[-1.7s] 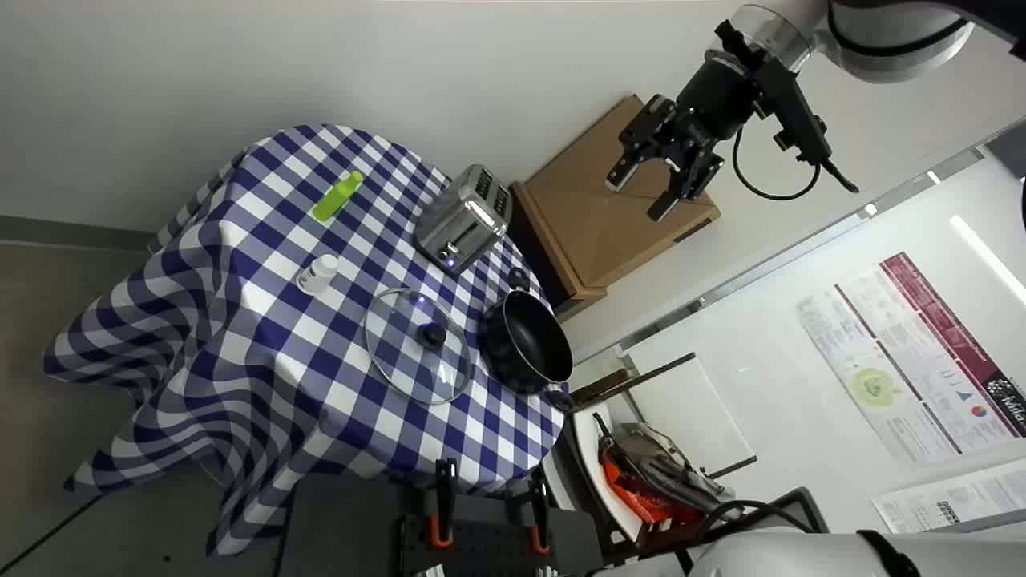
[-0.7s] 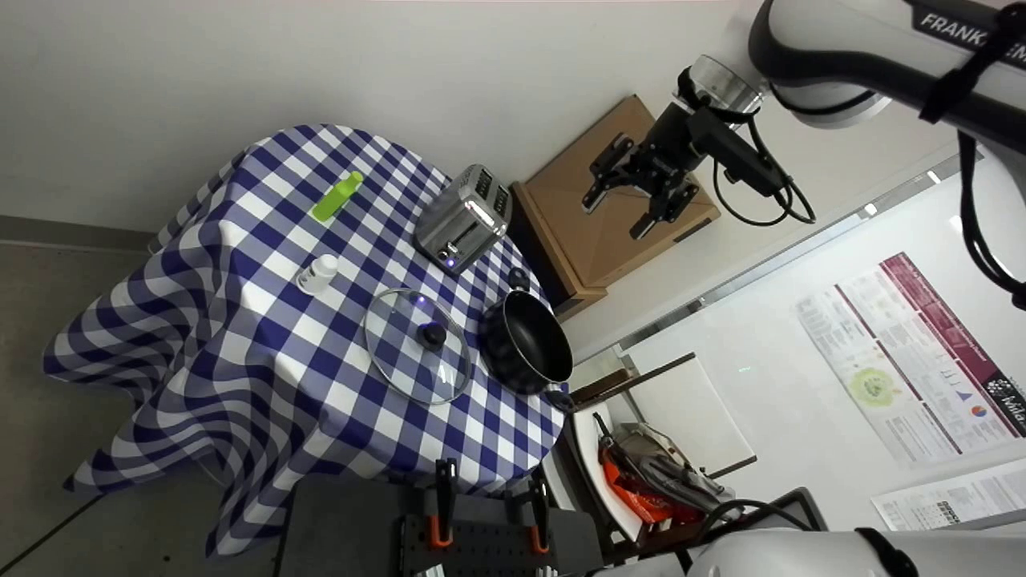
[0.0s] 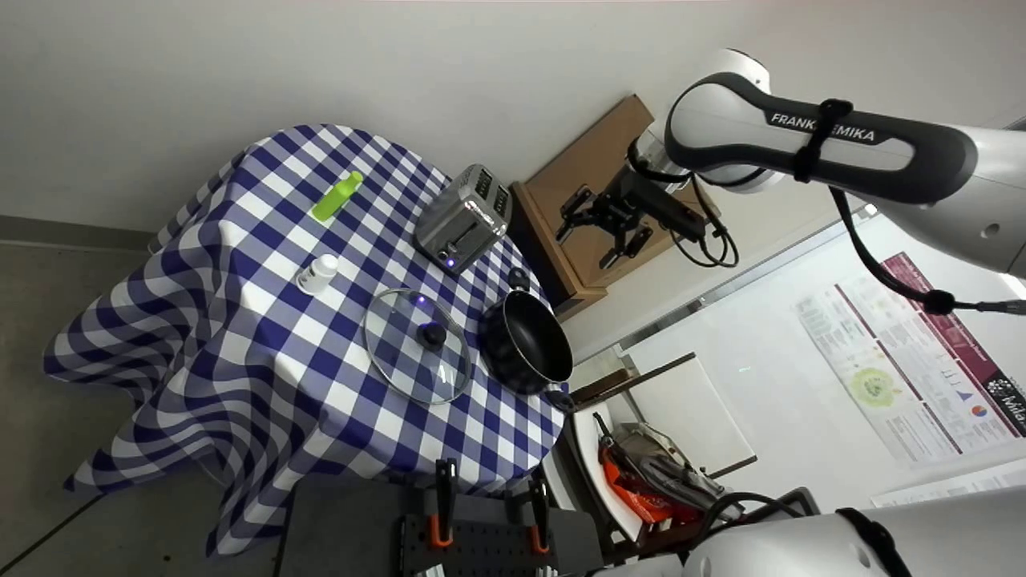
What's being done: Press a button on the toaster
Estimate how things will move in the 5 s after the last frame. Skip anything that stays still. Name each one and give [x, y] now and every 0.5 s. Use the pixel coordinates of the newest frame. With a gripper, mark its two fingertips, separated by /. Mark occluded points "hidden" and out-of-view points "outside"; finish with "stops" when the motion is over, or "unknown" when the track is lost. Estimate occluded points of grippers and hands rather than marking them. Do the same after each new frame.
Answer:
gripper: [600, 266]/[560, 243] [568, 259]/[530, 240] [549, 269]/[513, 254] [525, 266]/[490, 253] [506, 265]/[473, 252] [492, 261]/[459, 247] [487, 267]/[453, 254] [484, 278]/[449, 266] [489, 285]/[454, 273] [492, 275]/[456, 262] [495, 284]/[460, 270]

